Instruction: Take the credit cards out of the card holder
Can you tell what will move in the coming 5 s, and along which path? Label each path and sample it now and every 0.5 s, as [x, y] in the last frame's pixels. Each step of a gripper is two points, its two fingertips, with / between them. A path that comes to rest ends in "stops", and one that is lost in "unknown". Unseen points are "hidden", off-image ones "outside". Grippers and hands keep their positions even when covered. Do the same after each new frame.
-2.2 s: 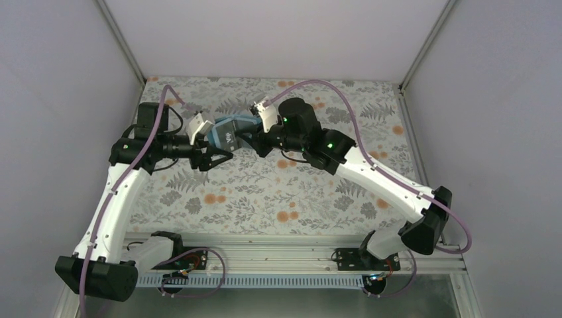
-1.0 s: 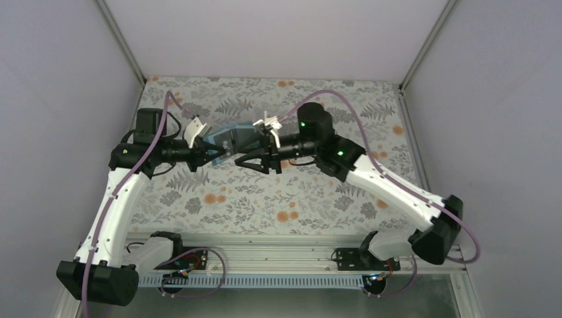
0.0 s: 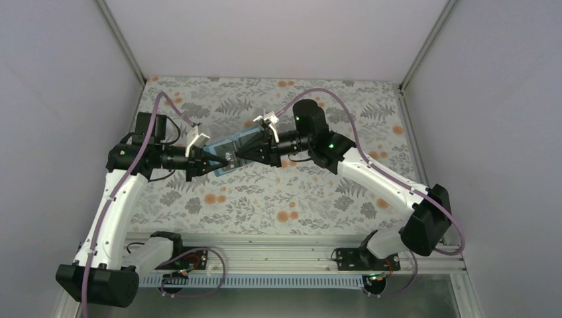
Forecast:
blue card holder: [234, 149] [232, 149] [232, 149] [233, 149] [233, 148] [234, 148] [234, 146] [231, 142] [227, 139] [228, 141] [236, 151]
black credit card: [227, 156] [226, 155] [227, 155] [227, 155] [227, 154] [232, 152] [240, 147] [270, 135] [303, 151] [301, 170] [301, 170]
robot's left gripper: [227, 160]/[227, 162] [226, 159]/[227, 161] [227, 160]/[227, 162] [228, 160]/[228, 161] [227, 159]/[227, 160] [228, 156]/[228, 160] [227, 157]/[227, 158] [225, 151]/[226, 152] [218, 147]/[219, 147] [219, 147]/[220, 147] [226, 160]/[227, 161]
robot's right gripper: [238, 156]/[239, 153] [235, 159]/[235, 152] [238, 161]/[238, 156] [240, 159]/[240, 155] [237, 156]/[237, 155] [243, 152]/[243, 151] [249, 149]/[249, 148] [288, 119]/[288, 118] [307, 162]/[308, 163] [308, 157]/[320, 160] [272, 146]/[280, 124]

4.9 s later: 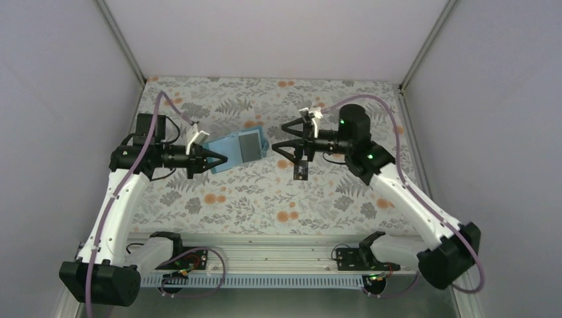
black credit card: hidden hidden hidden hidden hidden [238, 159] [233, 156] [232, 153] [234, 151] [232, 151] [230, 147]
robot's left gripper: [226, 157]/[226, 158] [226, 163]/[226, 165] [226, 163]/[226, 165] [226, 163]/[226, 165] [226, 163]/[226, 164] [226, 162]/[226, 164] [226, 159]/[226, 160] [224, 151]/[226, 166] [225, 150]/[222, 173] [224, 155]/[224, 157] [223, 151]/[223, 152]
robot's right gripper: [273, 146]/[283, 127] [259, 153]/[264, 133] [263, 155]/[269, 132] [265, 150]/[272, 129] [261, 154]/[266, 133] [247, 165]/[251, 143] [231, 158]/[238, 143] [235, 156]/[236, 153] [242, 149]/[243, 147] [236, 153]/[237, 149] [274, 129]/[282, 115]

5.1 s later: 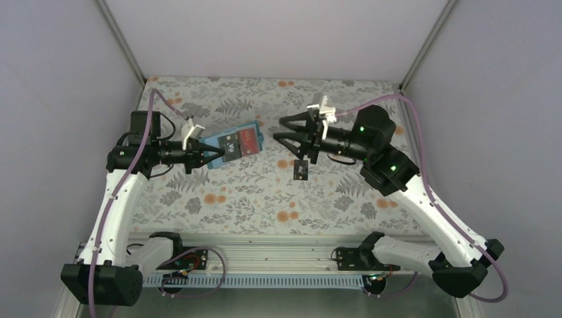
black credit card: [230, 147] [231, 152] [230, 158] [231, 159] [231, 159] [230, 158] [230, 158] [231, 158] stops
red credit card: [249, 142] [250, 145] [248, 147] [247, 147] [249, 149] [249, 148] [249, 148] [249, 148] [250, 150] stops
robot's left gripper: [223, 150]/[223, 151] [224, 155]/[224, 156] [224, 161]/[224, 162] stops
robot's right gripper: [272, 136]/[277, 122] [241, 157]/[242, 150] [242, 160]/[242, 152] [245, 159]/[245, 151] [242, 161]/[242, 156] [239, 161]/[238, 157] [240, 162]/[239, 157] [241, 158]/[241, 157] [243, 159]/[242, 155] [244, 157]/[244, 156] [247, 157]/[247, 156]

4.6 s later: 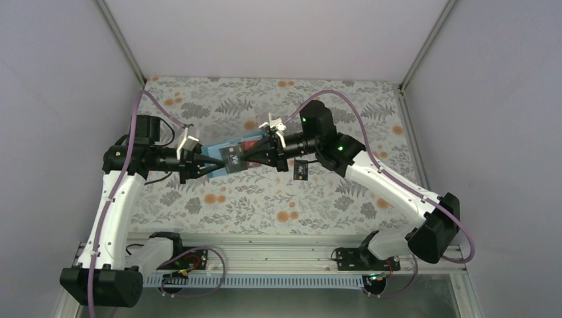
blue card holder: [234, 154] [234, 155] [234, 155] [233, 153] [229, 143] stops
black credit card: [234, 159] [235, 159] [236, 160] [242, 154] [290, 136] [301, 152] [300, 169] stops
red credit card: [251, 153] [252, 154] [252, 154] [251, 152] [244, 142] stops
robot's left gripper: [224, 159]/[224, 163] [224, 160]/[224, 162] [224, 161]/[224, 162] [223, 158]/[223, 159] [220, 148]/[220, 149] stops
robot's right gripper: [245, 157]/[245, 156] [247, 157]/[247, 156] [247, 160]/[246, 156] [250, 152]/[250, 151] [308, 124]/[308, 124] [303, 170]/[304, 170] [308, 165]/[308, 165] [306, 167]/[307, 168] [306, 166]/[307, 167] [307, 166]/[308, 167] [313, 151]/[324, 153]

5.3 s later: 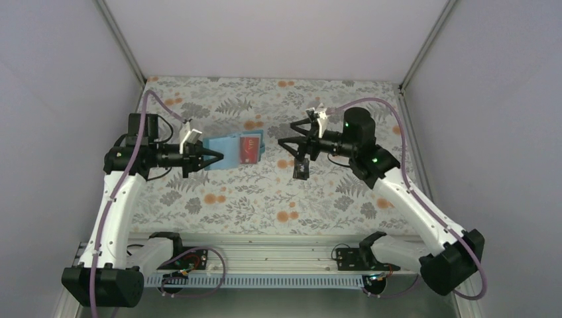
blue card holder: [234, 149] [233, 159] [234, 161] [234, 161] [234, 158] [233, 146] [230, 131] [223, 143] [232, 141] [241, 134] [236, 136]
red credit card: [249, 150] [249, 162] [250, 163] [250, 163] [250, 160] [247, 146] [242, 133] [235, 145] [245, 143] [252, 136] [243, 138]
robot's left gripper: [222, 154]/[222, 155] [221, 162]/[221, 163] [221, 162]/[221, 163] [221, 162]/[221, 163] [221, 161]/[221, 163] [216, 137]/[224, 159] [214, 135]/[224, 157] [209, 131]/[221, 149] [220, 148]/[222, 154] [199, 118]/[211, 132] [229, 138]/[232, 149]
robot's right gripper: [279, 141]/[291, 125] [267, 166]/[269, 141] [269, 164]/[270, 139] [260, 165]/[262, 142] [249, 158]/[251, 144] [247, 147]/[248, 145] [244, 133]/[246, 131] [236, 144]/[238, 143] [245, 150]/[246, 148] [262, 133]/[264, 132] [246, 139]/[248, 138]

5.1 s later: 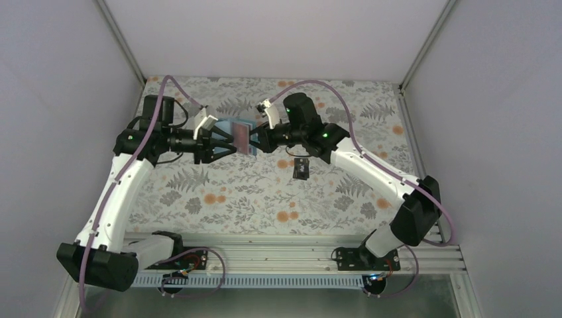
blue card holder: [234, 137] [234, 134] [232, 139] [223, 121] [225, 117] [225, 115] [224, 114] [230, 116] [231, 113] [232, 109] [232, 105]
red credit card: [241, 139] [240, 137] [236, 143] [234, 125] [230, 120] [228, 117] [230, 118] [233, 117] [235, 115] hidden hidden
robot's left gripper: [233, 139]/[235, 149] [228, 137]/[232, 147] [232, 144]/[233, 153] [222, 124]/[232, 145] [214, 104]/[234, 128] [206, 99]/[229, 123] [208, 96]/[230, 122] [217, 99]/[238, 126] [207, 96]/[231, 121] [228, 103]/[247, 132] [227, 98]/[245, 127]
robot's right gripper: [243, 138]/[244, 137] [242, 138]/[243, 136] [238, 142]/[239, 140] [236, 125]/[238, 123] [230, 121]/[232, 120] [231, 120]/[233, 120] [231, 118]/[234, 118] [235, 120]/[237, 119] [237, 117]/[240, 116] [242, 110]/[244, 110] [242, 108]/[244, 108]

